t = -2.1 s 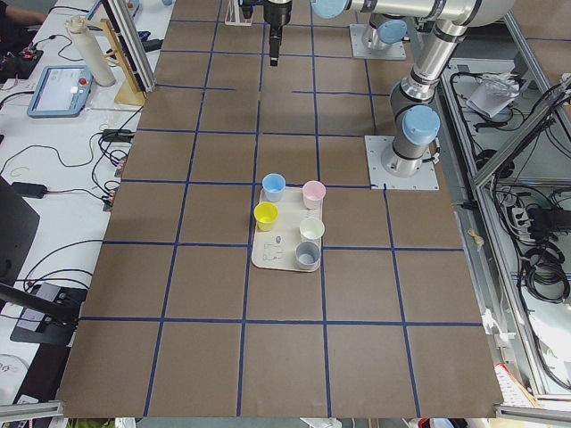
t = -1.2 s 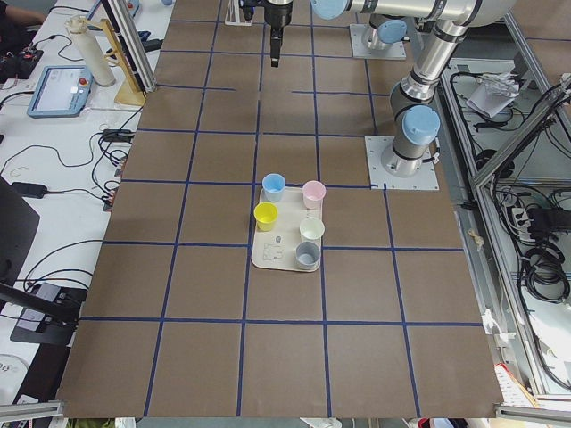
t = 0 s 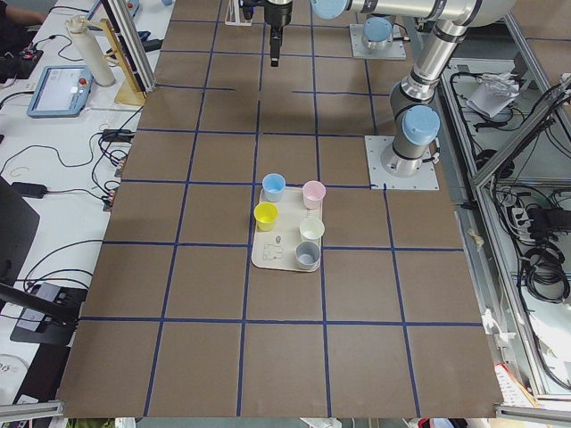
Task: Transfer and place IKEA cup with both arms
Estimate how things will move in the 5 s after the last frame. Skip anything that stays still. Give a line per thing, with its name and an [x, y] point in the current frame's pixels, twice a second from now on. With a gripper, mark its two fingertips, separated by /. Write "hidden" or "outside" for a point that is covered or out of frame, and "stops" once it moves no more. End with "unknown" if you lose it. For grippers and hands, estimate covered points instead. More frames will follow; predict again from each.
robot's left gripper: [275, 66]/[276, 48] [275, 66]/[276, 48] [275, 66]/[276, 48] [275, 66]/[276, 49] [275, 66]/[276, 49] [275, 66]/[276, 49] [275, 66]/[276, 48] [274, 66]/[276, 48] [281, 66]/[282, 47] [289, 81]/[289, 57] [283, 83]/[279, 55]

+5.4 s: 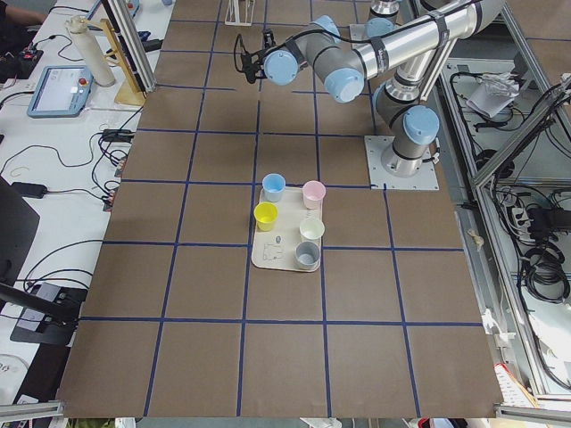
robot's left gripper: [274, 66]/[266, 38] [261, 43]/[249, 19] [259, 35]/[245, 14] [270, 35]/[256, 15] [278, 29]/[265, 9] [282, 25]/[269, 5] [286, 20]/[274, 1] [288, 13]/outside [282, 6]/[279, 1] stops

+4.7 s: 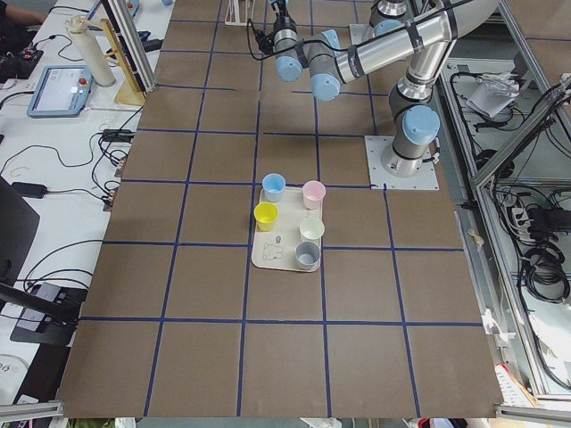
light blue cup: [277, 2] [273, 11] [270, 21] [267, 31] [270, 71] [274, 111] [279, 146] [284, 181] [285, 211] [276, 226] [270, 235]
robot's left gripper: [282, 1]/outside [278, 6]/[277, 5] [273, 14]/[272, 13] [271, 46]/[270, 45] [272, 86]/[272, 85] [272, 117]/[271, 116] [272, 146]/[273, 145] [273, 182]/[274, 181] [274, 215]/[275, 214] [267, 233]/[268, 232] [263, 246]/[263, 245]
robot's right gripper: outside outside outside outside [271, 7]/[279, 5] [262, 10]/[269, 2] [253, 2]/outside outside outside stops

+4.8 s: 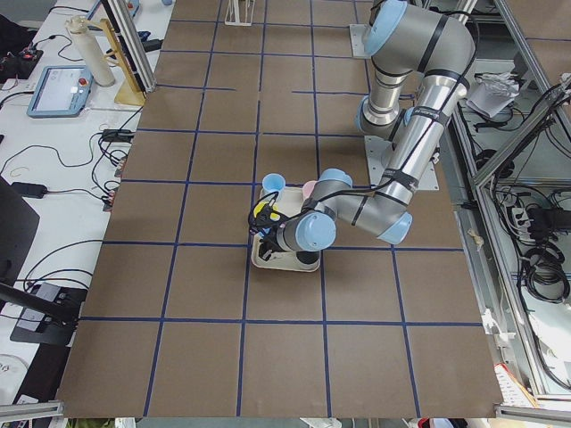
light blue cup: [270, 235] hidden hidden hidden hidden hidden [269, 250] stops
robot's left gripper: [263, 241]/[264, 240] [261, 253]/[261, 251] [259, 257]/[260, 256] [257, 261]/[261, 255] [249, 268]/[261, 244] [247, 225]/[257, 196] [253, 141]/[258, 115] [266, 88]/[265, 66] [276, 65]/[275, 47] [275, 67]/[274, 50] [269, 74]/[267, 56]

